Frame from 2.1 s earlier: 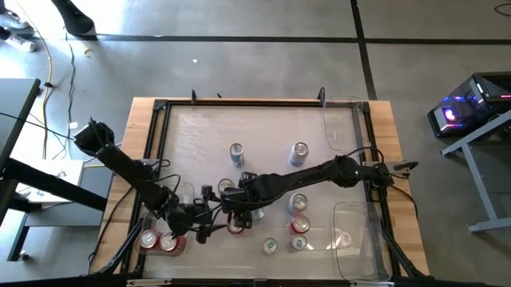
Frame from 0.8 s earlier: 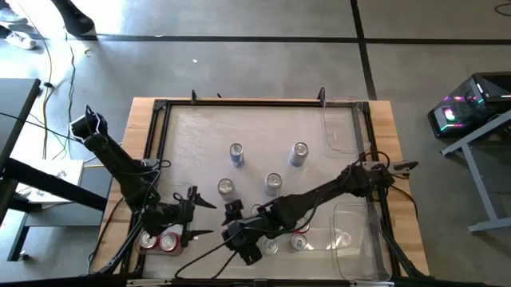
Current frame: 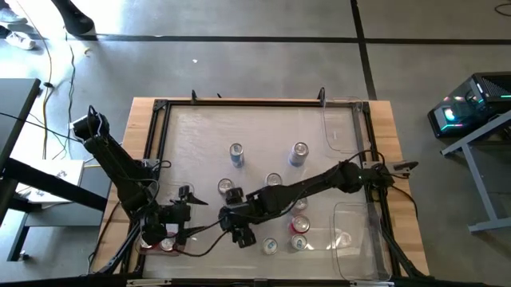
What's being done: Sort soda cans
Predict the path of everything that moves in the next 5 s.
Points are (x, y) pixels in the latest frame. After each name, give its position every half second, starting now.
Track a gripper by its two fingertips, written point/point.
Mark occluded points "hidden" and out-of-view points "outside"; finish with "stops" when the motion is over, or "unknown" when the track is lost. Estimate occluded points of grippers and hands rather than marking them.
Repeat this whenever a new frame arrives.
robot's left gripper: (208, 205)/(208, 226) (208, 201)/(208, 222) (206, 191)/(208, 212) (206, 192)/(208, 213) (206, 194)/(208, 215) (206, 200)/(206, 222) (215, 201)/(216, 221) (210, 194)/(211, 214) (211, 198)/(212, 218) (218, 200)/(223, 219) (217, 198)/(223, 217)
robot's right gripper: (231, 231)/(227, 211) (235, 230)/(233, 212) (222, 222)/(227, 208) (218, 216)/(226, 203) (210, 217)/(219, 201) (214, 218)/(221, 200) (228, 220)/(231, 202) (225, 230)/(226, 211) (237, 229)/(240, 210) (238, 226)/(242, 208) (238, 225)/(242, 206)

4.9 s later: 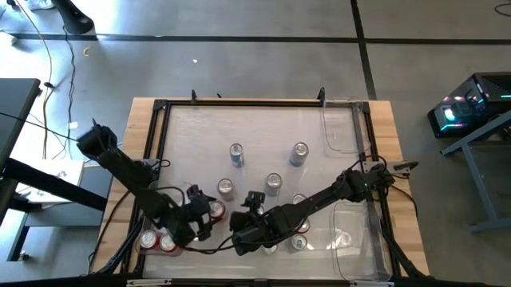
red soda can: (217, 211) (216, 209) (195, 214) (168, 206) (159, 207) (156, 213) (156, 219) (156, 220) stops
robot's left gripper: (217, 199)/(222, 217) (218, 197)/(223, 213) (202, 206)/(197, 224) (173, 196)/(169, 214) (165, 198)/(162, 215) (162, 207)/(158, 224) (156, 209)/(153, 226) stops

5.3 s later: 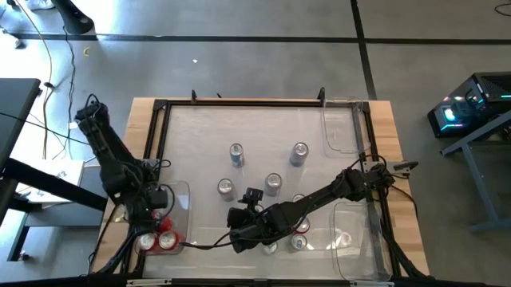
robot's left gripper: (153, 210)/(154, 227) (155, 209)/(157, 225) (156, 208)/(160, 224) (153, 211)/(158, 227) (164, 198)/(168, 216) (172, 196)/(174, 215) (168, 197)/(170, 215) (171, 199)/(172, 218) (168, 199)/(169, 218) (173, 199)/(174, 217) (192, 193)/(194, 212)
robot's right gripper: (234, 221)/(238, 202) (234, 221)/(239, 202) (234, 221)/(239, 203) (235, 222)/(239, 204) (235, 222)/(239, 203) (235, 222)/(239, 203) (235, 223)/(239, 205) (235, 223)/(239, 204) (237, 223)/(240, 204) (265, 214)/(270, 196) (280, 225)/(285, 204)

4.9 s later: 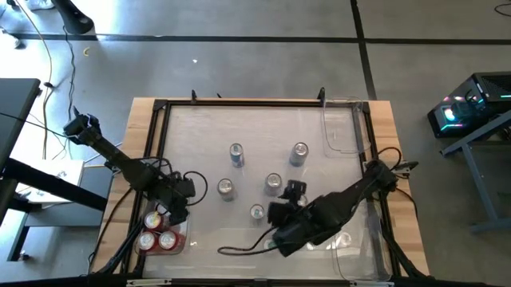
red soda can: hidden hidden (299, 225) (299, 225) (301, 225) (301, 221) (252, 215) (221, 221) (223, 233) (228, 241) (229, 240)
robot's left gripper: (188, 194)/(191, 212) (208, 180)/(213, 200) (207, 177)/(212, 198) (207, 177)/(212, 198) (207, 177)/(212, 198) (207, 178)/(213, 198) (202, 187)/(202, 210) (181, 179)/(183, 201) (184, 180)/(187, 203) stops
robot's right gripper: (276, 220)/(280, 199) (289, 237)/(301, 222) (296, 225)/(312, 216) (290, 229)/(308, 219) (292, 229)/(308, 220) (301, 225)/(314, 214) (243, 215)/(254, 205) (225, 222)/(233, 210) (228, 237)/(232, 221) (240, 247)/(233, 230) (241, 245)/(232, 230)

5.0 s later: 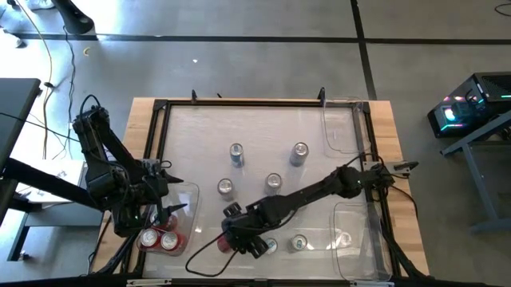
red soda can: (229, 240) (232, 238) (234, 234) (236, 233) (245, 230) (248, 227) (246, 224) (245, 225) (242, 225) (238, 225) (235, 225)
robot's left gripper: (184, 182)/(188, 204) (184, 190)/(186, 212) (184, 195)/(186, 218) (184, 195)/(186, 218) (184, 195)/(186, 218) (202, 214)/(198, 236) (240, 223)/(228, 241) (250, 213)/(240, 229) (241, 211)/(232, 227) (230, 211)/(224, 226) (220, 213)/(218, 229)
robot's right gripper: (241, 245)/(232, 230) (242, 242)/(233, 225) (243, 239)/(235, 222) (239, 240)/(231, 222) (231, 239)/(224, 220) (244, 238)/(239, 216) (266, 251)/(273, 227) (271, 261)/(280, 237) (269, 270)/(277, 246) stops

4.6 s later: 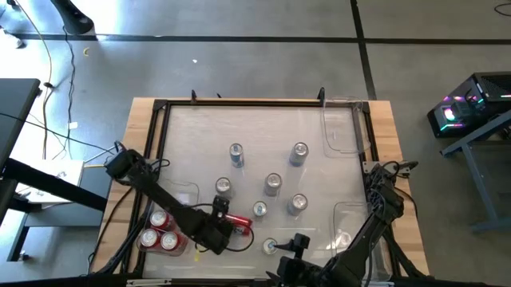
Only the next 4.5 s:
red soda can: (237, 225) (235, 225) (232, 225) (230, 225) (231, 224) (232, 223) (202, 223) (196, 228) stops
robot's left gripper: (227, 210)/(222, 225) (219, 213)/(216, 230) (216, 217)/(211, 234) (220, 217)/(215, 236) (228, 220)/(225, 239) (229, 214)/(231, 230) (203, 211)/(211, 229) (201, 215)/(208, 234) stops
robot's right gripper: (267, 272)/(274, 247) (266, 269)/(273, 244) (263, 264)/(270, 240) (264, 265)/(270, 241) (262, 264)/(269, 240) (252, 264)/(259, 240) (221, 276)/(227, 247) (199, 253)/(204, 224) (192, 244)/(196, 216) (194, 238)/(200, 211)

